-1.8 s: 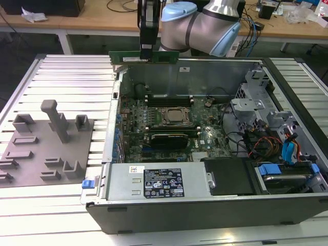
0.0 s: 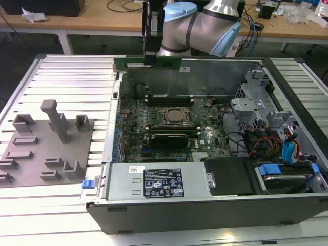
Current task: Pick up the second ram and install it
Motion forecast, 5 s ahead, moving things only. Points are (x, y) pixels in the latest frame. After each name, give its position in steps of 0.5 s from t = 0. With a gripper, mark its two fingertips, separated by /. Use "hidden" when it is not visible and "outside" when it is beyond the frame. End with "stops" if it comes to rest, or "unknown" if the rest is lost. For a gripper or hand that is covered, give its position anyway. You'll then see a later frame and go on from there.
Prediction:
green RAM stick: (148, 64) (152, 66) (156, 68) (160, 70) (165, 75) (169, 80) (176, 83) (183, 86) (187, 87) stops
robot gripper: (149, 65)/(150, 62) (153, 67)/(154, 64) (158, 69)/(158, 66) (162, 71)/(162, 69) (167, 76)/(167, 74) (171, 81)/(172, 79) (178, 84)/(178, 82) (186, 87)/(186, 85) (190, 88)/(190, 86) stops

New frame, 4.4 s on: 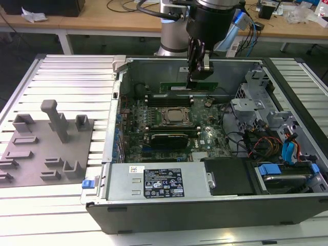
green RAM stick: (189, 87) (189, 87) (188, 88) (188, 90) (188, 92) (187, 94) (187, 96) (187, 97) (187, 99) (186, 101) (186, 103)
robot gripper: (191, 88)/(191, 86) (191, 88)/(191, 86) (191, 89)/(191, 87) (191, 91)/(191, 89) (190, 93)/(190, 91) (189, 95)/(189, 93) (189, 97)/(189, 95) (188, 98)/(188, 96) (188, 100)/(188, 98) (188, 102)/(188, 100) (188, 104)/(188, 102)

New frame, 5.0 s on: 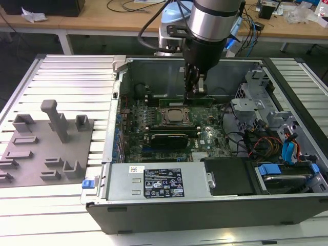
green RAM stick: (186, 103) (186, 104) (186, 106) (185, 106) (185, 107) (184, 108) (184, 109) (183, 110) (182, 111) (181, 113) (180, 114)
robot gripper: (188, 104)/(188, 102) (187, 105)/(187, 103) (187, 107)/(187, 105) (187, 107)/(187, 105) (186, 108)/(186, 106) (186, 109)/(186, 107) (185, 110)/(185, 108) (185, 111)/(185, 109) (184, 113)/(184, 110) (182, 114)/(182, 112) (181, 115)/(181, 113)

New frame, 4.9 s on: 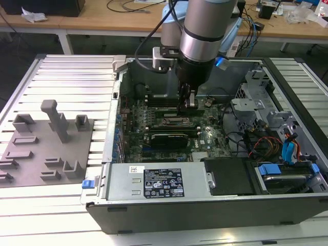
green RAM stick: (180, 114) (178, 115) (178, 115) (178, 116) (177, 117) (177, 118) (177, 120) (177, 121) (177, 121) stops
robot gripper: (181, 115)/(181, 113) (180, 116)/(180, 114) (180, 116)/(180, 114) (179, 117)/(179, 115) (179, 118)/(179, 116) (179, 119)/(179, 117) (178, 121)/(178, 119) (178, 122)/(178, 120) (178, 122)/(178, 120) stops

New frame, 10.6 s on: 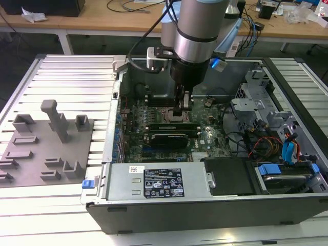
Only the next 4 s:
robot gripper: (177, 116)/(177, 113) (181, 118)/(181, 115) (185, 120)/(185, 118) (189, 122)/(189, 120) (193, 125)/(193, 122) (192, 125)/(192, 123) (188, 124)/(188, 122) (178, 124)/(178, 122) (169, 124)/(169, 121)

